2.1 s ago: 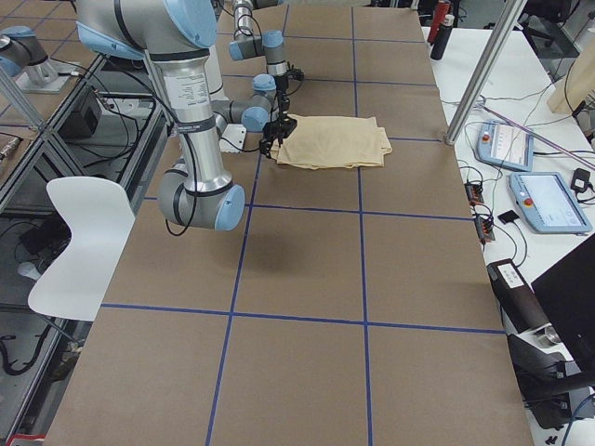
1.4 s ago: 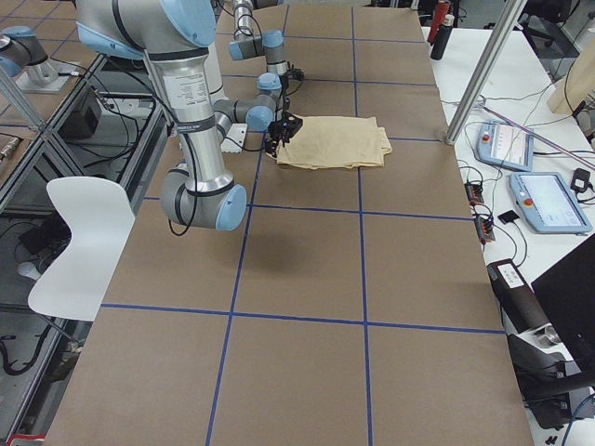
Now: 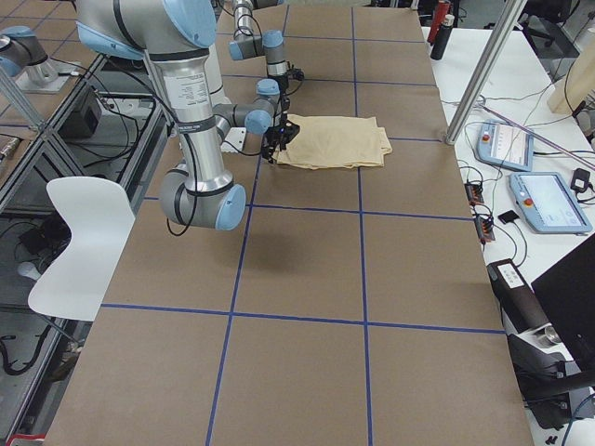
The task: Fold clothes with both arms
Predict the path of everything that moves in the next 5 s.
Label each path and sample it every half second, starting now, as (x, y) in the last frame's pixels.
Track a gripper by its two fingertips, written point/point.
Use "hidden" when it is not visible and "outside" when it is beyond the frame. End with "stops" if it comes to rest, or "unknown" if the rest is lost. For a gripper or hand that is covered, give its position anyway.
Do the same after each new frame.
pale yellow shirt: (331, 142) (331, 142) (331, 142) (331, 143) (332, 143) (331, 142) (330, 141) (322, 140) (316, 139) (324, 139) (330, 139)
robot's left gripper: (285, 119)/(285, 119) (285, 119)/(285, 119) (284, 119)/(285, 119) (284, 119)/(285, 120) (285, 119)/(285, 120) (284, 119)/(285, 119) (282, 115)/(282, 115) (267, 112)/(267, 113) (266, 110)/(266, 110) (294, 101)/(294, 101) (319, 103)/(319, 103)
robot's right gripper: (283, 150)/(271, 163) (282, 152)/(272, 163) (281, 154)/(273, 163) (281, 155)/(275, 162) (280, 158)/(280, 158) (282, 153)/(281, 154) (281, 146)/(280, 147) (265, 139)/(264, 140) (268, 136)/(268, 137) (292, 131)/(291, 132) (320, 132)/(320, 132)

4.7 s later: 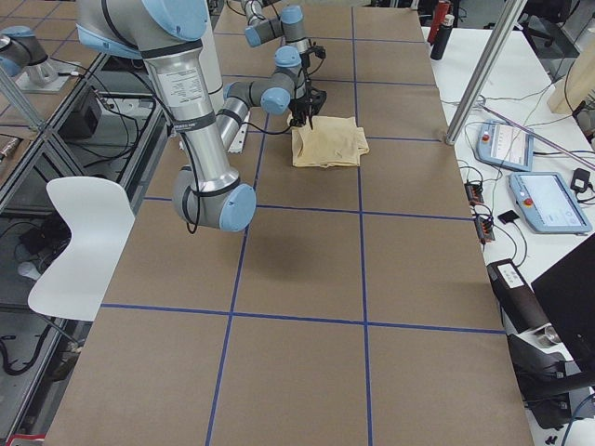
pale yellow shirt: (327, 139) (332, 139) (335, 139) (338, 139) (339, 140) stops
robot's left gripper: (306, 100)/(306, 100) (326, 103)/(326, 103) (334, 100)/(334, 100) (339, 104)/(339, 104) (346, 105)/(346, 105) (349, 108)/(349, 108) (349, 109)/(349, 109) (351, 107)/(353, 107) (358, 93)/(365, 96) (359, 82)/(365, 87) (358, 80)/(365, 86)
robot's right gripper: (304, 129)/(303, 129) (331, 135)/(331, 136) (347, 137)/(346, 138) (355, 134)/(354, 134) (359, 136)/(359, 136) (363, 140)/(362, 141) (363, 137)/(362, 138) (365, 135)/(361, 144) (365, 123)/(358, 141) (343, 119)/(340, 135) (333, 125)/(335, 139)

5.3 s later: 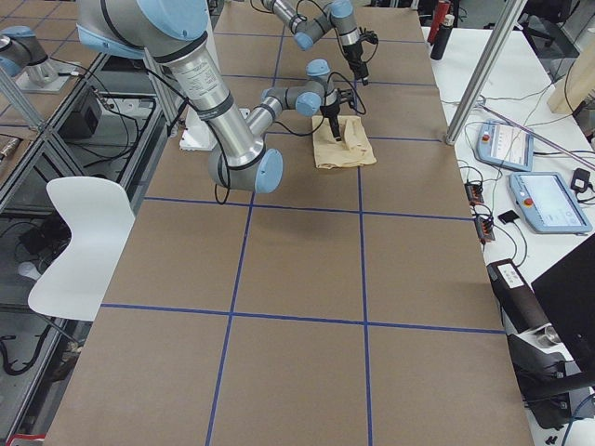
robot's left gripper: (358, 80)/(365, 85) (358, 80)/(365, 85) (359, 80)/(366, 85) (361, 76)/(368, 81) (363, 73)/(371, 77) (364, 72)/(371, 77) (364, 72)/(371, 77) (363, 73)/(371, 77) (363, 72)/(371, 77) (362, 69)/(370, 74) (350, 51)/(353, 56)
robot's right gripper: (336, 127)/(338, 141) (343, 128)/(346, 142) (358, 126)/(361, 140) (367, 123)/(370, 137) (370, 124)/(374, 137) (367, 121)/(371, 135) (361, 127)/(364, 140) (366, 129)/(370, 142) (371, 131)/(375, 145) (383, 128)/(387, 142) (390, 130)/(397, 145)

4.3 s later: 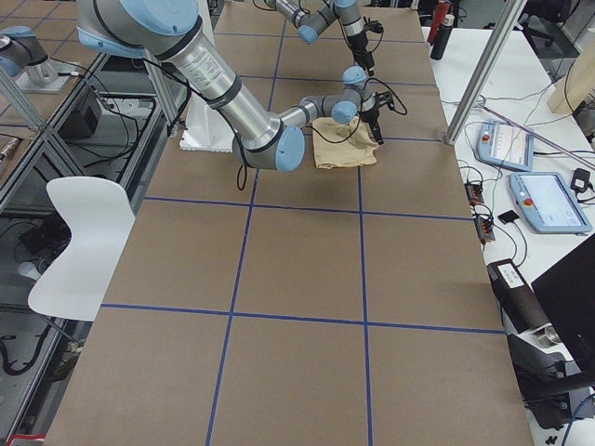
robot's left gripper: (363, 72)/(371, 76) (357, 61)/(362, 66) (346, 40)/(347, 45) (358, 14)/(356, 23) outside outside outside outside stops
robot's right gripper: (376, 130)/(381, 144) (388, 127)/(393, 143) (386, 137)/(396, 153) (388, 171)/(399, 193) (386, 216)/(395, 242) (369, 245)/(372, 275) (343, 273)/(341, 304) (329, 280)/(324, 311) (329, 281)/(325, 312) (333, 271)/(328, 301) (329, 268)/(323, 298)

